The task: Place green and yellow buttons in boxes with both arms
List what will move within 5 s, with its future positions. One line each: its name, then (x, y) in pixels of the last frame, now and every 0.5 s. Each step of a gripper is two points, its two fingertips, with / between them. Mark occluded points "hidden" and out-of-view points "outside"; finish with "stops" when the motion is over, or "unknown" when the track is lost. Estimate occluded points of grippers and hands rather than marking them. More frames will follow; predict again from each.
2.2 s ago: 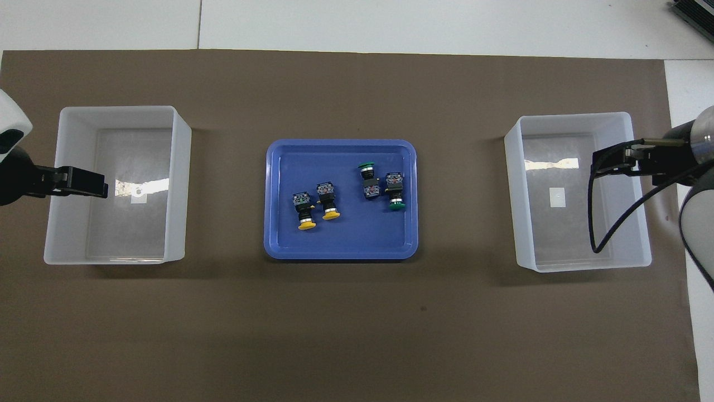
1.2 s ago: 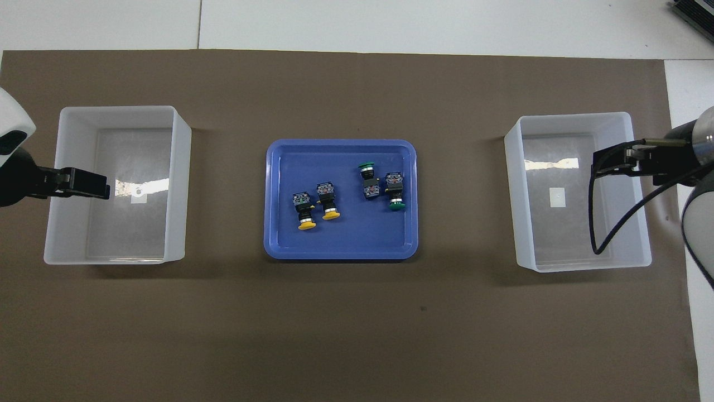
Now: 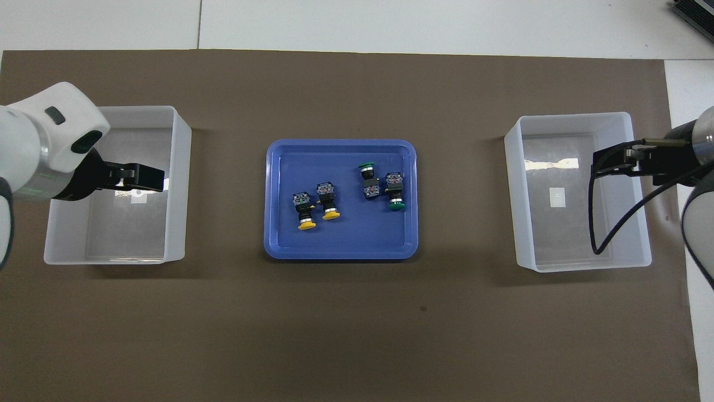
yellow push button: (303, 210) (303, 210) (303, 210) (304, 210) (306, 210) (305, 209) (304, 206) (289, 188) (224, 162) (148, 151) (144, 166)
robot's left gripper: (157, 183)/(101, 182) (265, 177)/(216, 181) (288, 182)/(245, 188) (312, 197)/(273, 206) (320, 207)/(283, 217) (315, 210)/(288, 217) (308, 210)/(296, 213) (300, 191)/(287, 195) (237, 161)/(222, 165) (157, 156)/(141, 156) (150, 170)/(136, 170)
robot's right gripper: (655, 178)/(597, 172) (651, 173)/(593, 168) (587, 165)/(533, 163) (518, 162)/(468, 163) (447, 166)/(404, 166) (422, 175)/(384, 174) (409, 188)/(377, 189) (411, 189)/(381, 190) stops

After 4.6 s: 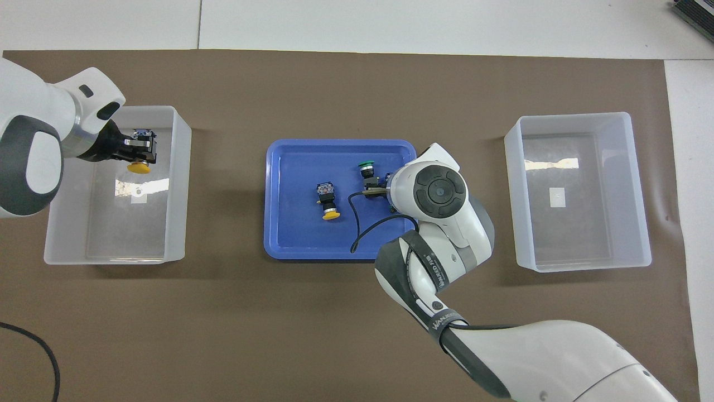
yellow push button: (141, 151) (144, 167) (154, 173) (156, 174) (156, 174) hidden (156, 174) (156, 174) (156, 174) (156, 174) hidden
yellow push button: (328, 201) (328, 201) (328, 201) (328, 201) (328, 201) (328, 201) (328, 201) (328, 201) (329, 201) (314, 188) (250, 167)
green push button: (395, 191) (395, 191) (395, 191) (398, 185) (402, 178) (484, 155) (565, 157) (567, 172) (571, 180) (572, 182) hidden
robot's left gripper: (151, 157)/(135, 157) (153, 172)/(139, 172) (160, 175)/(144, 175) (150, 159)/(123, 158) (196, 146)/(170, 147) (274, 169)/(249, 173) (322, 189)/(299, 194) (336, 191)/(314, 197) (336, 194)/(318, 198) (326, 185)/(308, 190) (261, 159)/(241, 165)
robot's right gripper: (406, 188)/(382, 188) (408, 192)/(384, 192) (408, 196)/(384, 197) (402, 198)/(388, 198) (404, 188)/(391, 187) (492, 165)/(477, 162) (576, 167)/(561, 165) (572, 181)/(559, 181) (586, 187)/(563, 187) (605, 161)/(568, 162) (565, 129)/(520, 132)

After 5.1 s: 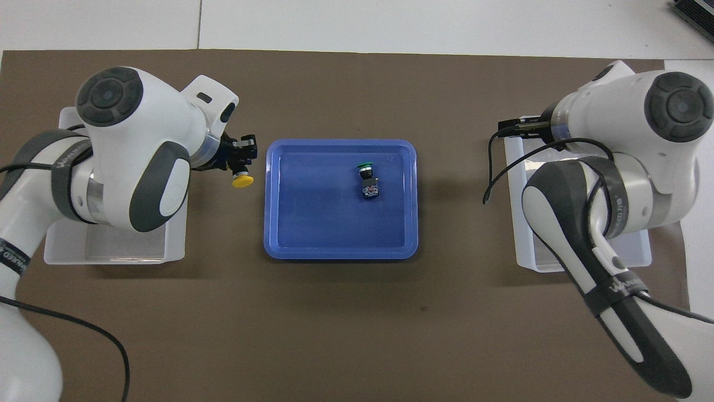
yellow push button: (240, 164) (143, 158) (110, 168) (112, 171) (99, 158) (117, 165) stops
green push button: (369, 181) (369, 181) (369, 181) (369, 181) (369, 181) (427, 157) (506, 158) (559, 171) (558, 185) (552, 190) (550, 191)
robot's left gripper: (249, 158)/(229, 163) (153, 154)/(131, 154) (119, 164)/(99, 162) (121, 168)/(103, 165) (110, 156)/(89, 153) (109, 154)/(74, 148) (82, 152)/(44, 144) (84, 152)/(35, 142) (66, 170)/(4, 157) (72, 167)/(11, 155) (81, 171)/(20, 161)
robot's right gripper: (554, 129)/(509, 130) (457, 142)/(415, 139) (394, 167)/(356, 164) (390, 188)/(353, 188) (383, 193)/(366, 193) (431, 176)/(412, 174) (540, 164)/(519, 160) (570, 189)/(551, 187) (572, 201)/(555, 200) (570, 202)/(547, 200) (595, 189)/(552, 186)

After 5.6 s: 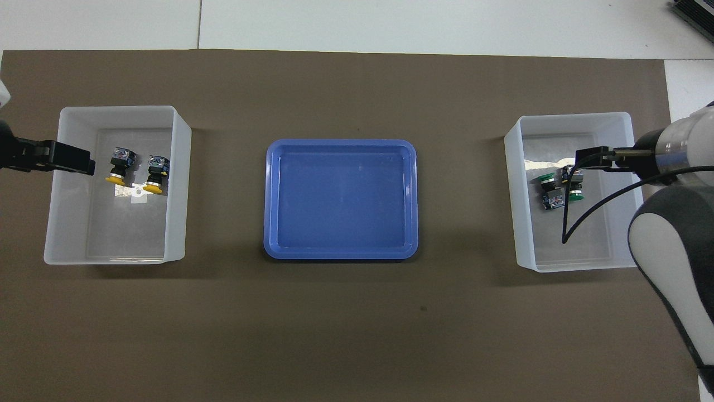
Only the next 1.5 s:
robot's left gripper: (88, 167)/(28, 164) (86, 174)/(26, 172) (75, 172)/(12, 171) (77, 174)/(15, 172)
robot's right gripper: (635, 166)/(581, 162) (665, 170)/(604, 165) (645, 178)/(587, 173) (646, 178)/(588, 173)

